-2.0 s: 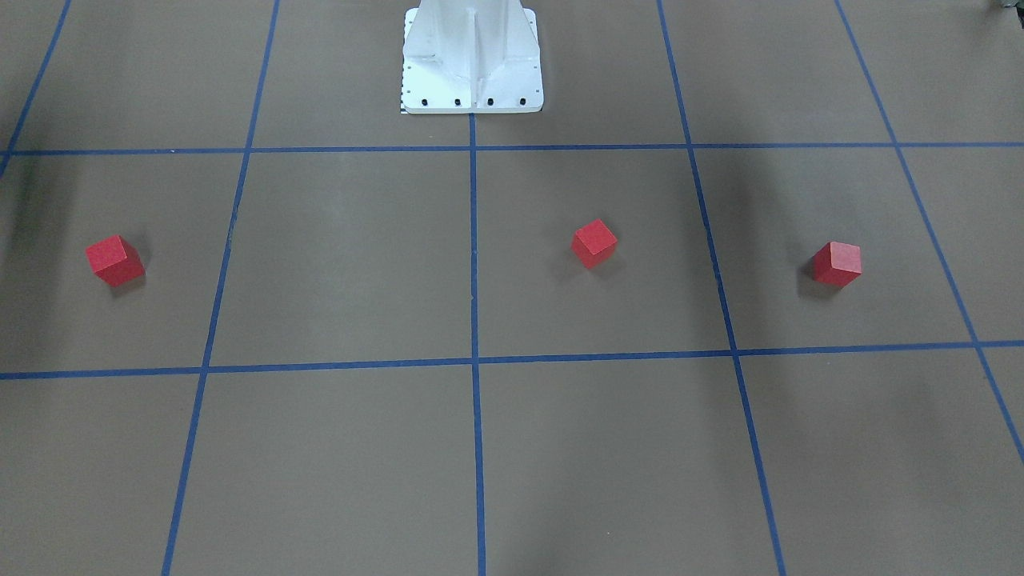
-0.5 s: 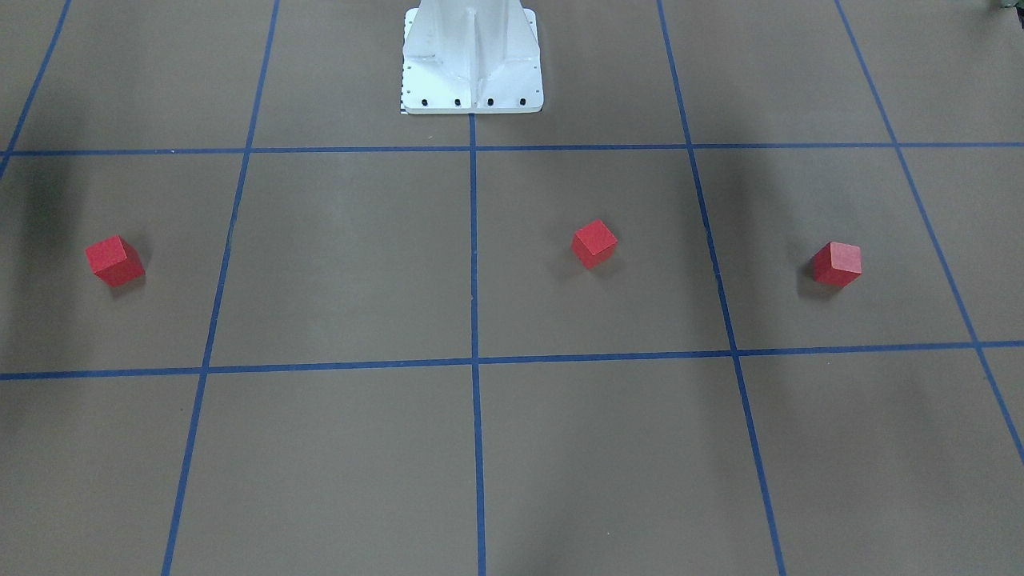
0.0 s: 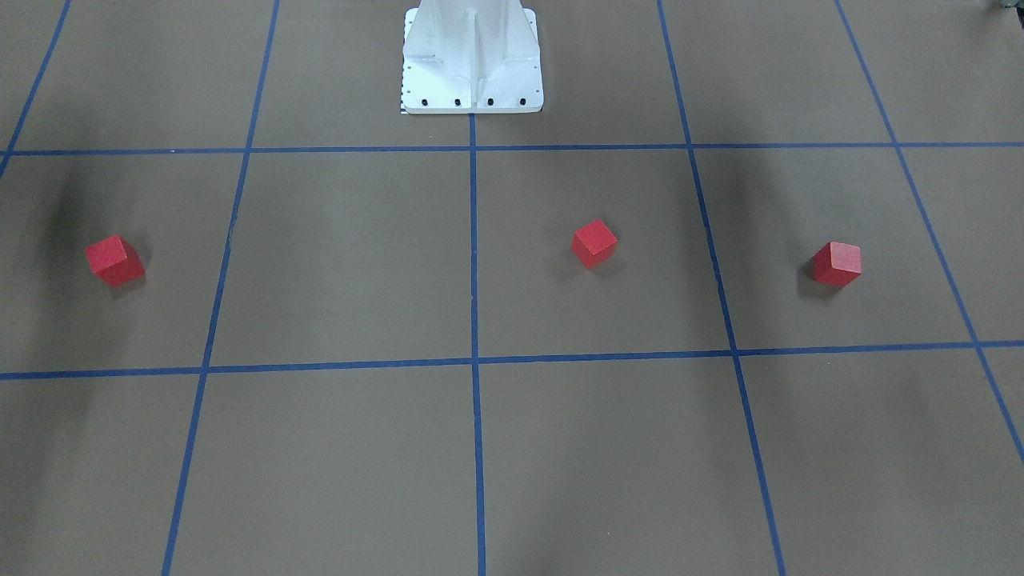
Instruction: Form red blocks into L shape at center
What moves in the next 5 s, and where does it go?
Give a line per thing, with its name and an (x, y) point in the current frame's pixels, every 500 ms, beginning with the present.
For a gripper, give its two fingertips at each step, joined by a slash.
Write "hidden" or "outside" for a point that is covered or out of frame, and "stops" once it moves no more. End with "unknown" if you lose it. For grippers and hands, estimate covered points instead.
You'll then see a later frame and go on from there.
red cube: (115, 261) (115, 261) (115, 261) (115, 261) (116, 261) (118, 261) (139, 261) (197, 261) (327, 252) (437, 247) (465, 250)
robot's right gripper: outside (64, 276)/outside (115, 255)/(51, 281) (132, 248)/(72, 274) (137, 248)/(79, 273) (142, 250)/(89, 273) (134, 253)/(100, 268) (188, 260)/(151, 270) (368, 245)/(332, 248) (455, 246)/(421, 244) (483, 254)/(451, 253)

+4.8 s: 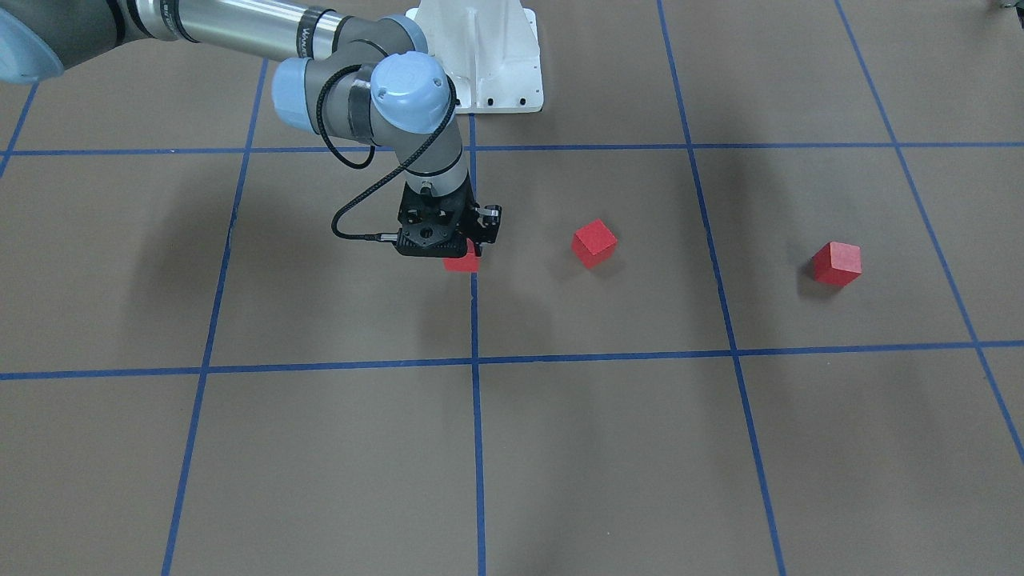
robot's left gripper: outside outside outside outside outside outside/(1002, 203) (882, 219)/(832, 222) (702, 216)/(651, 228) (626, 197)/(580, 219) (624, 208)/(582, 232) (618, 217)/(575, 240)
robot's right gripper: (476, 254)/(444, 253) (488, 250)/(456, 249) (486, 251)/(455, 250) (485, 251)/(453, 251) (496, 247)/(446, 247) (484, 230)/(426, 231) (353, 237)/(289, 239) (224, 272)/(155, 273) (147, 291)/(76, 287) (129, 291)/(58, 285) (127, 285)/(55, 280)

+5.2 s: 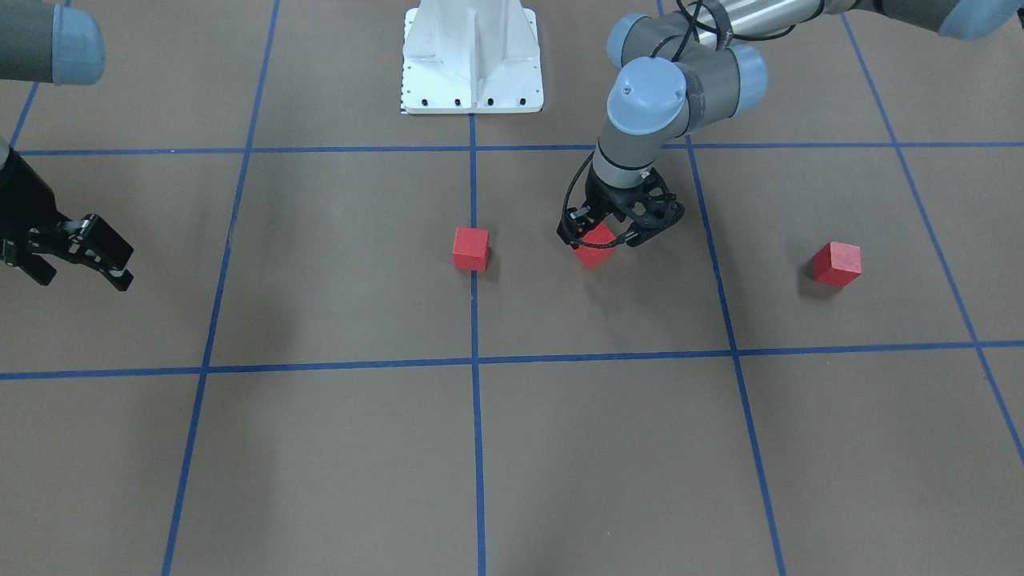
red cube: (594, 243) (594, 244) (595, 244) (590, 247) (573, 255) hidden hidden hidden hidden hidden hidden
robot's left gripper: (616, 221)/(573, 245) (613, 233)/(571, 256) (620, 243)/(578, 266) (613, 250)/(585, 266) (591, 259)/(564, 270) (563, 295)/(529, 297) (510, 322)/(477, 322) (493, 321)/(460, 319) (488, 315)/(455, 314) (487, 311)/(454, 310) (485, 306)/(453, 305)

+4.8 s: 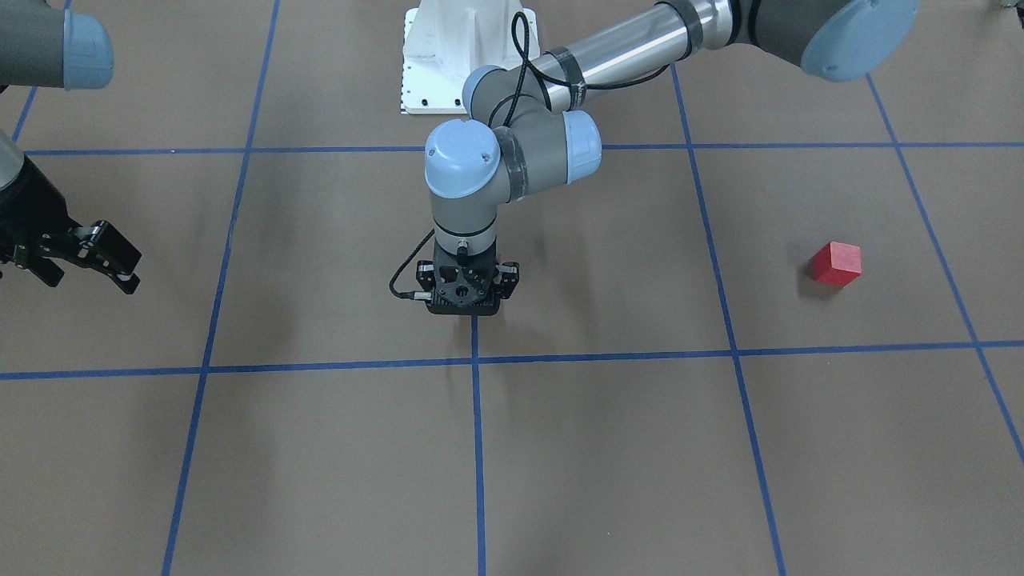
robot's left gripper: (485, 308)/(453, 307) (484, 301)/(451, 301) (491, 297)/(459, 296) (494, 288)/(463, 287) (489, 278)/(458, 277) (487, 276)/(456, 275) (487, 275)/(455, 274) (488, 275)/(452, 274) (491, 267)/(436, 267) (558, 245)/(501, 242) (731, 232)/(673, 229)

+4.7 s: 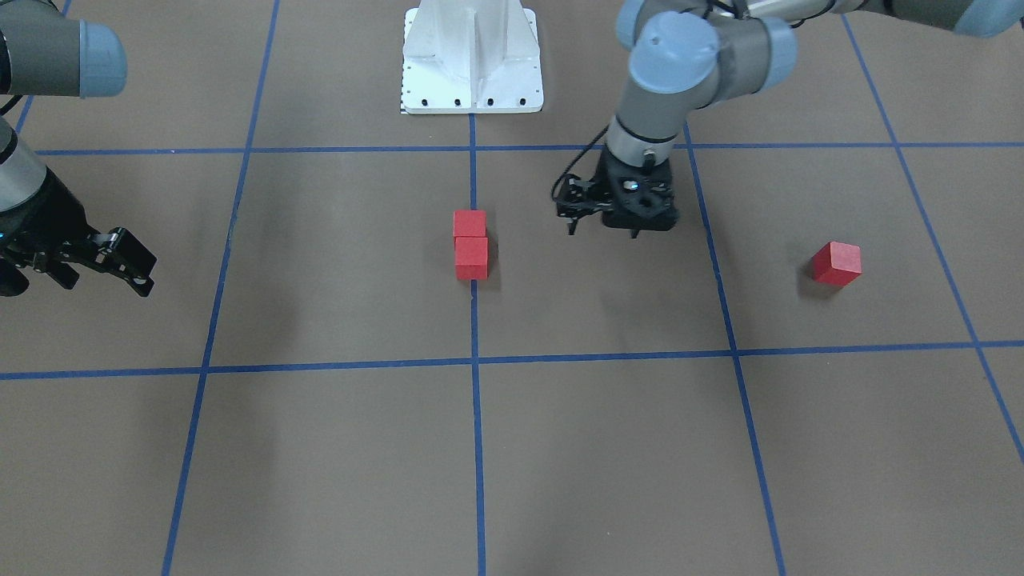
red cube: (835, 264) (835, 264) (835, 264) (835, 264) (835, 264) (836, 265) (825, 268) (785, 274) (746, 281) (671, 277) (585, 259)
robot's left gripper: (628, 236)/(572, 232) (797, 232)/(738, 229) (858, 256)/(798, 243) (865, 277)/(809, 263) (861, 273)/(809, 264) (863, 275)/(812, 266) (860, 279)/(816, 272) (856, 289)/(825, 284) (838, 292)/(811, 302) (694, 281)/(678, 305) (586, 245)/(580, 273)
robot's right gripper: (147, 291)/(77, 284) (147, 292)/(78, 285) (154, 292)/(85, 285) (160, 294)/(91, 288) (161, 295)/(92, 289) (162, 294)/(93, 289) (166, 295)/(98, 288) stops

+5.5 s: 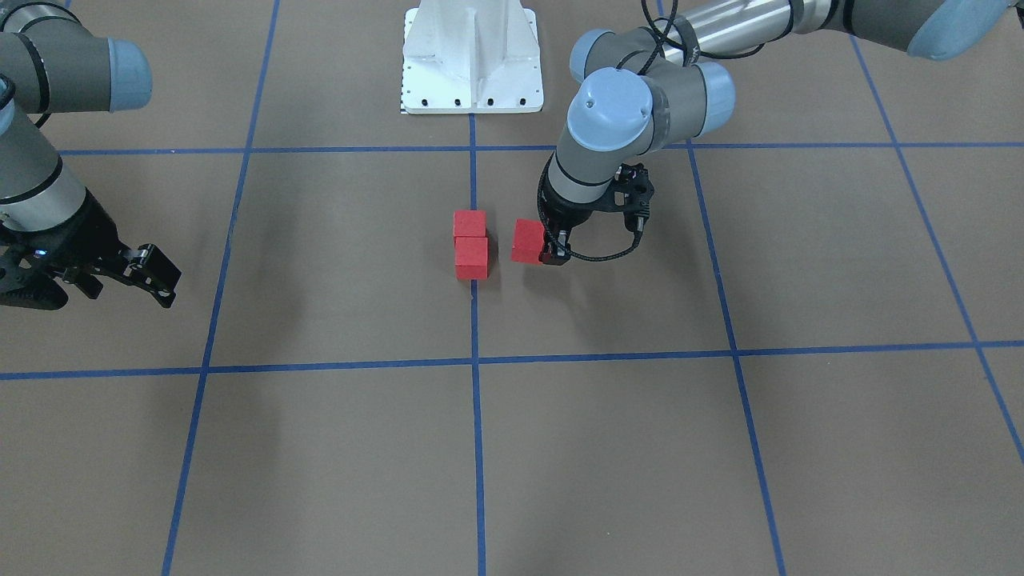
red cube: (530, 242) (522, 249) (514, 256) (509, 259) stops
robot's left gripper: (546, 231)/(544, 259) (541, 236)/(542, 265) (526, 245)/(529, 274) (523, 244)/(527, 273) (522, 243)/(525, 272) (521, 242)/(524, 271) (520, 241)/(523, 269) (518, 240)/(521, 268) (516, 241)/(518, 269) (516, 241)/(518, 270) (516, 230)/(521, 279)

